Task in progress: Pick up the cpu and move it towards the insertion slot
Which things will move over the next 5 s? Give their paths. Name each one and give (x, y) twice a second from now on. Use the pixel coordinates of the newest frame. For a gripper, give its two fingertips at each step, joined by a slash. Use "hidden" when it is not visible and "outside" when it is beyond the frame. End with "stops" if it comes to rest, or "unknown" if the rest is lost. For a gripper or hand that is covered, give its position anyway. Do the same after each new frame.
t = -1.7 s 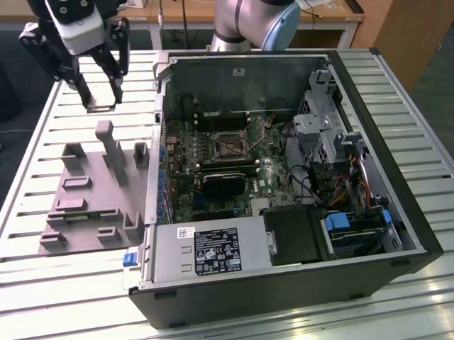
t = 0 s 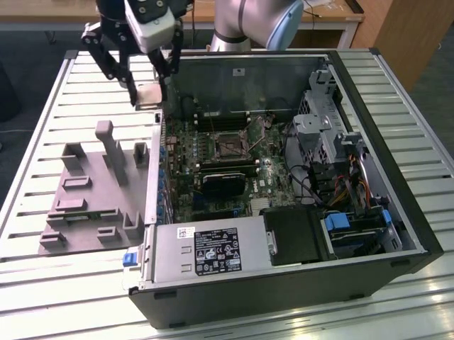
square silver CPU: (148, 96) (162, 95) (175, 94) (189, 93) (202, 93) (215, 93) (227, 92) (233, 91) (238, 90) (242, 88) (244, 87)
gripper: (151, 117)/(121, 118) (166, 117)/(136, 118) (181, 118)/(151, 118) (196, 118)/(166, 118) (210, 118)/(181, 119) (225, 118)/(196, 119) (239, 119)/(210, 119) (248, 119)/(220, 119) (253, 118)/(225, 118) (257, 117)/(230, 118) (260, 116)/(233, 117)

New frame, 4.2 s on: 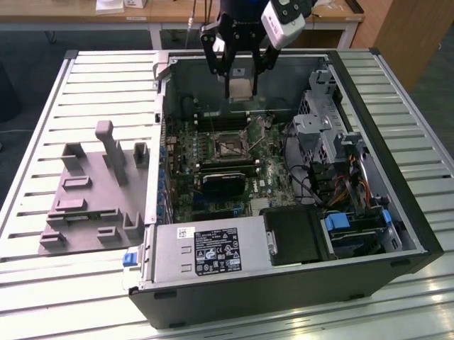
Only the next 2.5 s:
square silver CPU: (240, 89) (243, 88) (244, 86) (245, 83) stops
gripper: (255, 117)/(227, 118) (259, 117)/(232, 117) (260, 115)/(234, 116) (261, 113)/(235, 114) stops

